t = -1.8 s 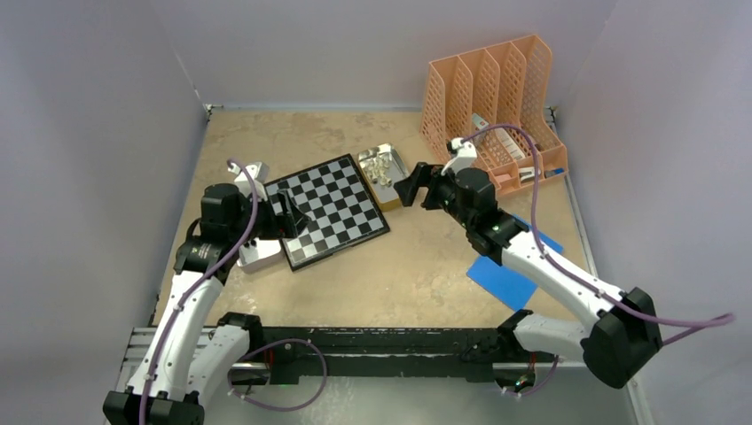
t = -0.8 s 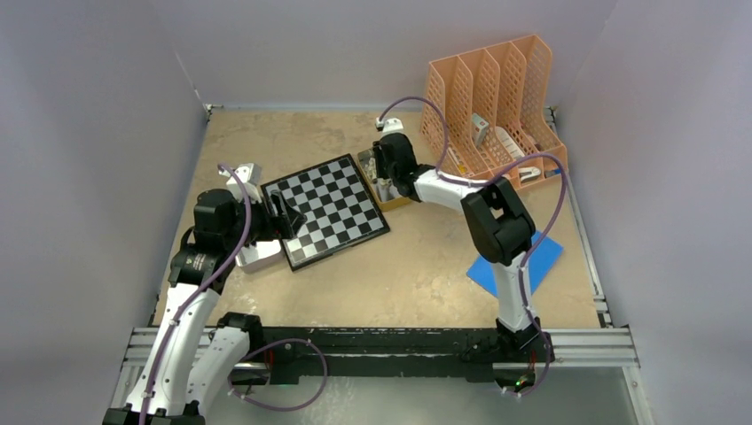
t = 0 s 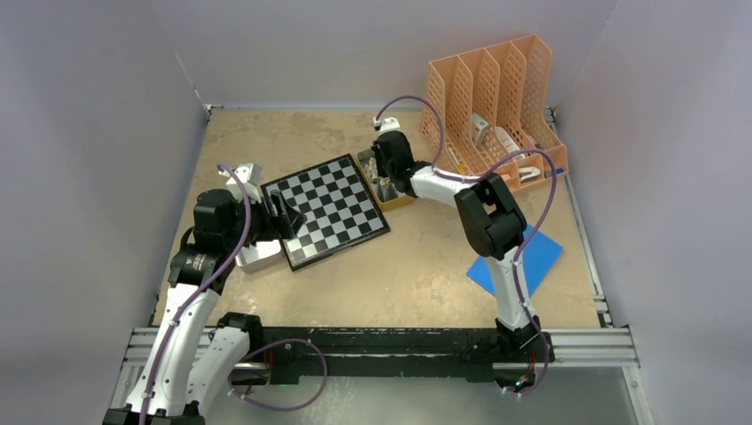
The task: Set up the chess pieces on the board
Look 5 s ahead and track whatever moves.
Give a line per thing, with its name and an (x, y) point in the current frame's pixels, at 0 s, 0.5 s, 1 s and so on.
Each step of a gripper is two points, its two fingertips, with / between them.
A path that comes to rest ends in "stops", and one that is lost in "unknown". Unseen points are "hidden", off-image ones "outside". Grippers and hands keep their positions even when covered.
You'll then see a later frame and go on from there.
robot's right gripper: (380, 162)/(385, 161) (381, 164)/(383, 163) (386, 145)/(388, 145) (377, 177)/(379, 177) (362, 208)/(364, 207) (360, 211)/(362, 210) (359, 220)/(361, 219) (354, 227)/(356, 226) (353, 227)/(354, 226) (351, 227)/(353, 226) (346, 225)/(359, 219)

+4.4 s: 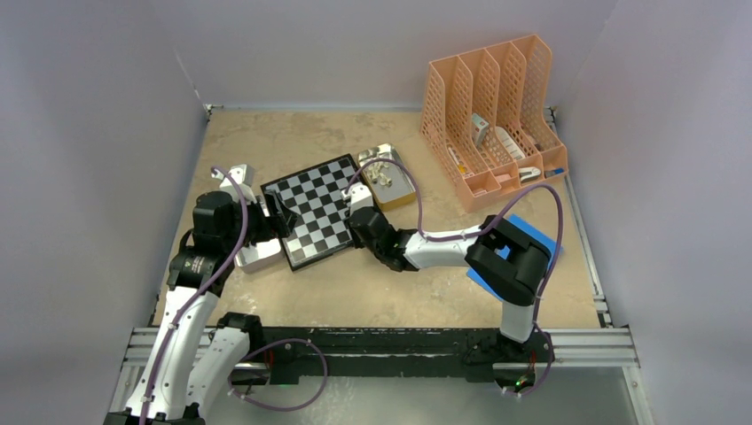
robot's left gripper: (270, 218)/(297, 215) (270, 218)/(297, 215) (274, 219)/(301, 217) (276, 220)/(302, 217) (276, 219)/(302, 217) (276, 219)/(302, 217) (275, 219)/(301, 217) (274, 219)/(301, 217) (265, 219)/(293, 216) (242, 220)/(272, 212) (240, 220)/(270, 212)
robot's right gripper: (351, 227)/(353, 226) (347, 226)/(359, 220) (364, 180)/(374, 178) (378, 161)/(386, 160) (378, 172)/(385, 170) (378, 173)/(384, 172) (381, 175)/(383, 174) (383, 156)/(384, 156) (344, 195)/(345, 194) (317, 237)/(319, 236) (318, 240)/(320, 239)

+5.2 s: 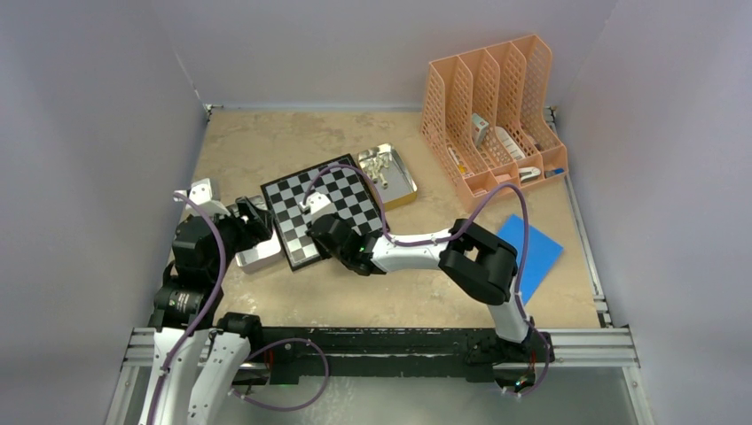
robot's left gripper: (240, 220)/(270, 212) (241, 220)/(271, 212) (246, 220)/(276, 212) (263, 219)/(291, 215) stops
robot's right gripper: (317, 238)/(319, 237) (316, 241)/(322, 237) (316, 225)/(325, 220) (364, 161)/(371, 159) (383, 153)/(390, 152) (384, 154)/(389, 153) (385, 158)/(387, 158) (390, 150)/(391, 150) (378, 172)/(379, 172) (367, 215)/(368, 214) (362, 217)/(363, 216)

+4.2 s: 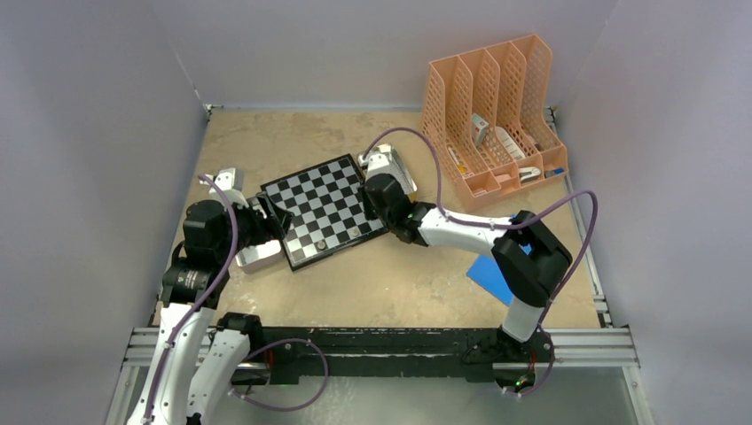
robot's right gripper: (366, 199)/(367, 198) (365, 216)/(366, 215) (362, 220)/(364, 219) (363, 221)/(364, 220) (360, 223)/(364, 222) (360, 222)/(365, 220) (355, 201)/(362, 199) (376, 147)/(383, 147) (376, 160)/(382, 159) stops

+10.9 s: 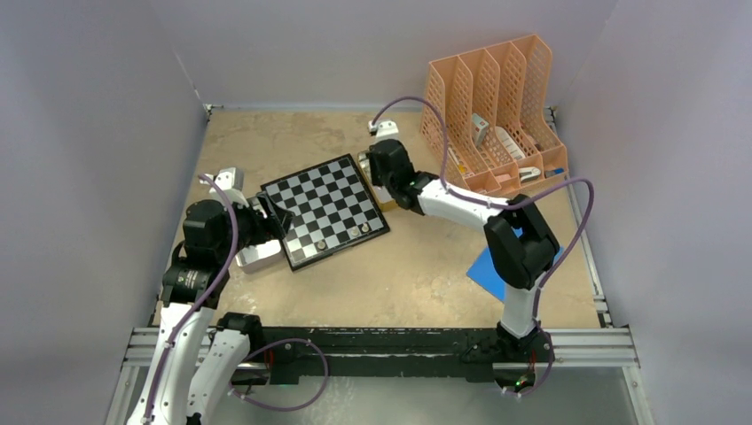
robot's right gripper: (375, 167)/(376, 167) (357, 199)/(358, 199) (363, 209)/(364, 208) (367, 210)/(368, 210) (368, 209)/(371, 208) (366, 209)/(372, 207) (362, 183)/(370, 181) (389, 149)/(397, 148) (392, 160)/(399, 159) (392, 152)/(399, 151) (384, 153)/(390, 152)

